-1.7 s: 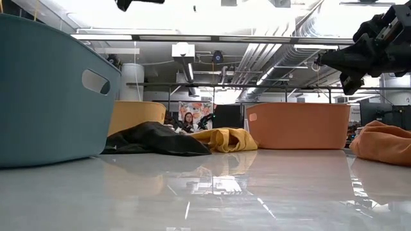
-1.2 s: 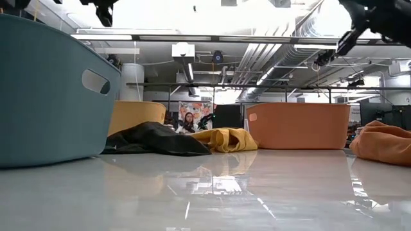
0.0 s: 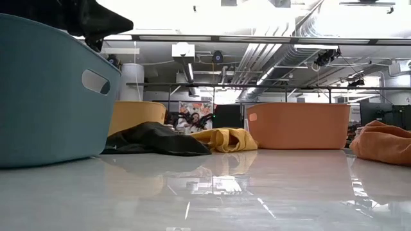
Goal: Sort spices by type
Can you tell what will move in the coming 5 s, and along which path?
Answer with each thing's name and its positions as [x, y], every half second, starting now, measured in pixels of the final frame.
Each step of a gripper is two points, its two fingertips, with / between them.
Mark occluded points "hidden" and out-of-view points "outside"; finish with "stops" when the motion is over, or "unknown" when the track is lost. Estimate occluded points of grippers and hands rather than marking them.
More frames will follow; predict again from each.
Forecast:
black-labelled seasoning jar with gold lid: hidden hidden hidden hidden [379, 112] [274, 118] [263, 119] [251, 119] [239, 120] [227, 121] [227, 121]
robot's left gripper: [134, 19]/[134, 19] outside [137, 1]/[137, 1] [137, 1]/[137, 1] [138, 1]/[138, 1] [137, 1]/[137, 1] [137, 4]/[137, 4] outside [146, 4]/[146, 4] [177, 10]/[177, 10] [218, 48]/[222, 42]
robot's right gripper: outside outside outside outside [348, 69]/[348, 69] [250, 51]/[250, 51] [270, 65]/[270, 65] [270, 81]/[270, 81] [229, 87]/[229, 87] [204, 79]/[204, 79] [263, 42]/[263, 42]

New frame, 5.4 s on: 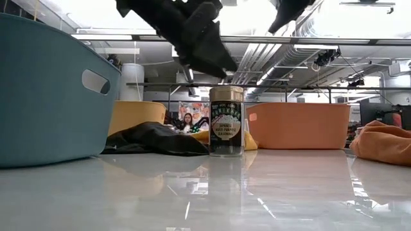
black-labelled seasoning jar with gold lid: [227, 121] [227, 121] [224, 118] [216, 111] [183, 82] [129, 78] [113, 89] hidden hidden hidden hidden
robot's left gripper: [226, 72]/[237, 65] [227, 84]/[239, 71] [227, 100]/[238, 93] [230, 102]/[240, 97] [177, 48]/[187, 49] [123, 67]/[137, 66] [104, 81]/[119, 81] [98, 90]/[113, 90] [96, 105]/[111, 106] [95, 107]/[116, 107] [102, 95]/[122, 94]
robot's right gripper: [271, 34]/[271, 34] [285, 71]/[285, 71] [281, 71]/[281, 71] [281, 70]/[281, 71] [275, 67]/[275, 67] [268, 63]/[268, 63] [260, 57]/[260, 57] [258, 55]/[258, 55] stops

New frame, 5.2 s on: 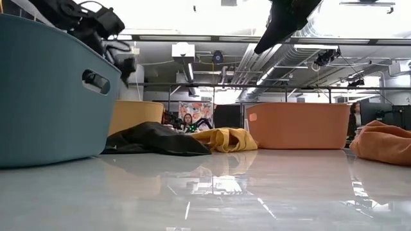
small corked glass spice jar: [168, 137] [168, 137] [168, 137] [168, 137] [168, 137] [168, 137] [170, 137] [183, 137] [206, 138] [224, 137] [216, 137]
robot's left gripper: [110, 84]/[129, 81] [168, 67]/[174, 63] [186, 88]/[186, 88] [175, 113]/[175, 113] [169, 111]/[169, 111] [171, 115]/[171, 115] [168, 119]/[168, 119] [185, 119]/[185, 119] [206, 118]/[206, 118] [229, 110]/[229, 110] [200, 111]/[201, 112]
robot's right gripper: [256, 53]/[256, 53] [252, 49]/[252, 49] [249, 47]/[249, 47] [252, 49]/[252, 49] [251, 48]/[251, 48] [251, 48]/[251, 48] [251, 48]/[251, 48] [251, 48]/[251, 48] [251, 48]/[251, 48] [250, 48]/[250, 48] [261, 45]/[261, 45]

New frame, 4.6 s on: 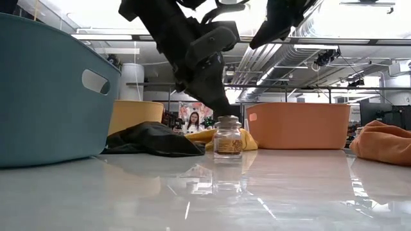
small corked glass spice jar: [228, 137] [213, 137] [198, 137] [195, 137] [207, 138] [228, 138] [249, 139] [254, 139] [254, 139] [254, 139] hidden
blue plastic basket: [54, 94] [54, 94] [54, 94] [48, 95] stops
robot's left gripper: [229, 110]/[229, 110] [199, 101]/[200, 101] [197, 82]/[197, 82] [177, 117]/[177, 117] [179, 135]/[179, 135] [233, 114]/[233, 114] [188, 32]/[188, 32] outside outside outside [145, 5]/[145, 5]
robot's right gripper: [251, 47]/[251, 47] [259, 49]/[259, 49] [264, 40]/[264, 40] [264, 40]/[264, 40] [264, 40]/[264, 40] [265, 42]/[265, 42] [246, 31]/[246, 36] [251, 99]/[240, 102] [254, 141]/[243, 137] [254, 138]/[249, 136] [262, 70]/[268, 68]

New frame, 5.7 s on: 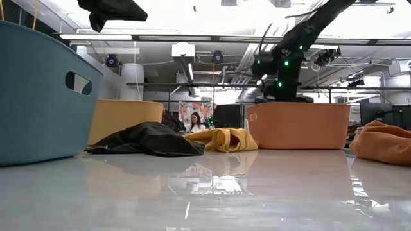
robot's right gripper: [276, 128]/[285, 127] [281, 136]/[292, 136] [286, 138]/[296, 138] [286, 143]/[304, 141] [279, 133]/[295, 132] [291, 93]/[306, 95] [343, 91]/[361, 90] [356, 117]/[372, 111] [350, 128]/[368, 121] [356, 140]/[371, 132] [358, 140]/[367, 135]

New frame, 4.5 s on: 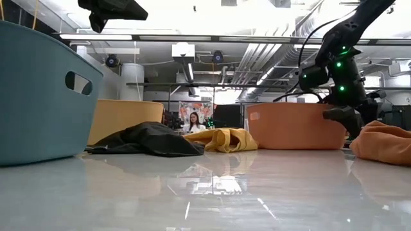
small corked glass spice jar: [363, 138] [359, 138] [353, 138] stops
robot's right gripper: [356, 140]/[371, 132] [358, 140]/[367, 135] [358, 133]/[363, 130] [363, 127]/[367, 125] [355, 121]/[355, 121] [349, 122]/[349, 122] [349, 125]/[349, 125] [357, 122]/[357, 122] [349, 122]/[349, 122] [351, 125]/[351, 125] [348, 126]/[348, 126]

